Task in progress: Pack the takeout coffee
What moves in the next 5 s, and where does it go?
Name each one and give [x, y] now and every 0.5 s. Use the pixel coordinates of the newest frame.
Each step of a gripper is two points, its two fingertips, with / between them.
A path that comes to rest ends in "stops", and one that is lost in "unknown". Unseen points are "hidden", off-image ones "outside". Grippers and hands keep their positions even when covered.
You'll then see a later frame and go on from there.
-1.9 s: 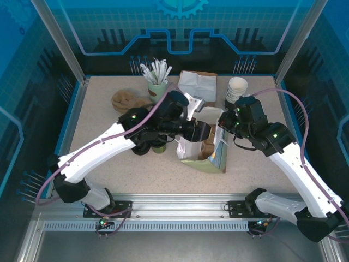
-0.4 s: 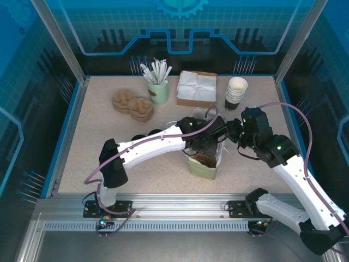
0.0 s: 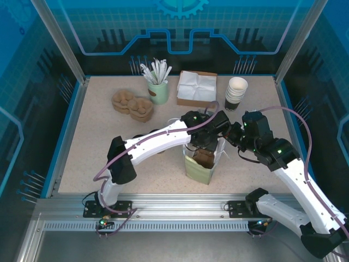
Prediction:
robot's left gripper: [202, 144]/[210, 146] [203, 148]/[211, 151] [202, 152]/[208, 154] [200, 154]/[207, 157] [201, 156]/[208, 159] [199, 160]/[207, 162] [199, 159]/[206, 162] [199, 159]/[207, 162] [194, 151]/[203, 155] [195, 157]/[203, 160] [195, 157]/[205, 160]

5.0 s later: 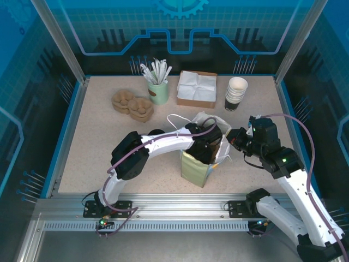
green paper bag with white handles: [205, 149] [204, 147] [207, 145] [211, 143] [206, 141] [210, 140] [215, 139] stops
brown pulp cup carrier: [206, 153] [205, 150] [208, 148] [212, 143] [207, 144] [210, 148] stops
robot's left gripper: [195, 157]/[205, 160] [204, 140]/[215, 143] [202, 131]/[213, 134] [163, 113]/[175, 115] [153, 116]/[166, 116] [151, 122]/[164, 122] [151, 123]/[167, 125] [148, 131]/[166, 134] [148, 135]/[167, 138] stops
robot's right gripper: [228, 135]/[228, 135] [228, 133]/[228, 133] [229, 127]/[229, 127] [231, 122]/[231, 122] [226, 120]/[226, 120] [226, 120]/[227, 121] [237, 108]/[248, 112] [230, 110]/[243, 108] stops

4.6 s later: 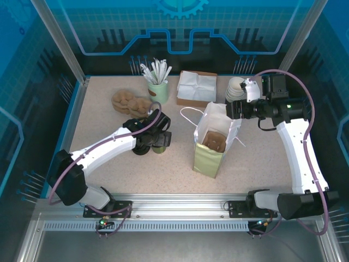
green paper bag with white handles: [215, 139] [215, 139] [215, 139] [215, 139] [215, 139] [215, 139] [215, 139] [215, 139] [215, 139] [210, 136] [204, 136]
brown pulp cup carrier: [212, 149] [212, 149] [212, 149] [212, 149] [212, 149] [212, 149] [212, 149] [212, 149] [212, 149] [208, 145] [204, 143]
green coffee cup with black lid: [158, 143] [158, 142] [159, 141] [159, 140] [160, 139] [160, 137] [161, 132] [163, 123] [168, 116] [173, 112] [179, 113]
robot's left gripper: [148, 136]/[165, 139] [149, 136]/[165, 139] [149, 135]/[165, 138] [151, 133]/[166, 136] [154, 131]/[168, 134] [153, 132]/[168, 135] [151, 123]/[166, 126] [149, 115]/[166, 119] [151, 108]/[168, 115] [159, 104]/[176, 111] [160, 103]/[177, 111]
robot's right gripper: [228, 110]/[241, 108] [228, 109]/[241, 107] [227, 109]/[240, 107] [228, 108]/[241, 106] [232, 108]/[246, 106] [233, 111]/[247, 108] [230, 108]/[243, 104] [223, 109]/[233, 105] [222, 108]/[225, 106] [215, 105]/[215, 105] [205, 100]/[205, 100]

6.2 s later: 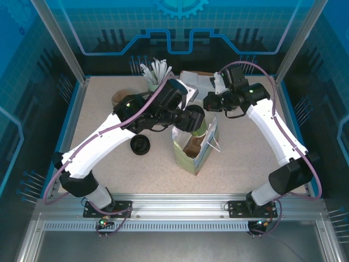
green coffee cup with black lid: [196, 120] [199, 124] [201, 128] [200, 130] [198, 131] stops
robot's left gripper: [184, 112]/[199, 120] [189, 119]/[203, 128] [192, 121]/[206, 130] [191, 123]/[205, 132] [188, 123]/[202, 132] [187, 122]/[201, 131] [185, 126]/[198, 135] [187, 125]/[201, 134] stops

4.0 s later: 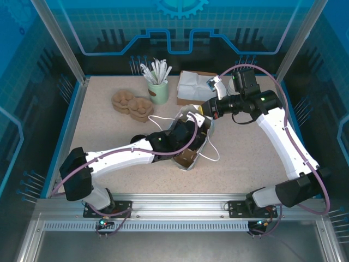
green paper bag with white handles: [191, 137] [191, 137] [191, 136] [191, 135] [191, 133] [190, 131] [190, 129] stops
brown pulp cup carrier: [192, 148] [191, 148] [191, 147] [191, 144] [189, 142] [188, 141] hidden hidden hidden hidden hidden
green coffee cup with black lid: [197, 135] [196, 135] [197, 134] [197, 132] [196, 130] [194, 127] [192, 125] [191, 123] stops
robot's left gripper: [187, 125]/[201, 134] [187, 126]/[201, 135] [188, 124]/[201, 132] [187, 123]/[201, 131] [185, 123]/[199, 129] [183, 123]/[197, 128] [184, 119]/[198, 124] [184, 118]/[198, 122] stops
robot's right gripper: [200, 110]/[200, 110] [199, 109]/[199, 109] [199, 109]/[199, 109] [198, 108]/[198, 108] [196, 105]/[197, 105] [201, 93]/[206, 92] [212, 84]/[220, 82] [218, 92]/[227, 92] [223, 102]/[232, 104] [214, 107]/[224, 110] [208, 107]/[218, 110]

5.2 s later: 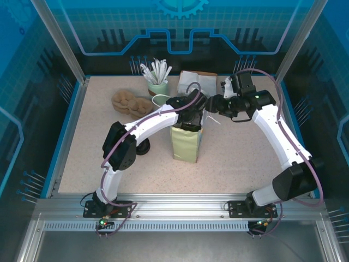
robot's left gripper: [184, 118]/[198, 120] [183, 117]/[199, 120] [181, 116]/[200, 119] [181, 114]/[200, 116] [180, 108]/[201, 108] [179, 100]/[201, 100] [155, 86]/[178, 81] [145, 89]/[166, 83] [136, 86]/[157, 78] [128, 84]/[150, 78] [122, 76]/[141, 69]
robot's right gripper: [207, 108]/[216, 110] [207, 107]/[210, 108] [211, 106]/[211, 106] [214, 105]/[214, 105] [213, 104]/[213, 104] [211, 107]/[211, 107] [205, 111]/[205, 111] [199, 110]/[199, 110] [197, 104]/[199, 104] [202, 100]/[213, 102] [202, 107]/[215, 107]

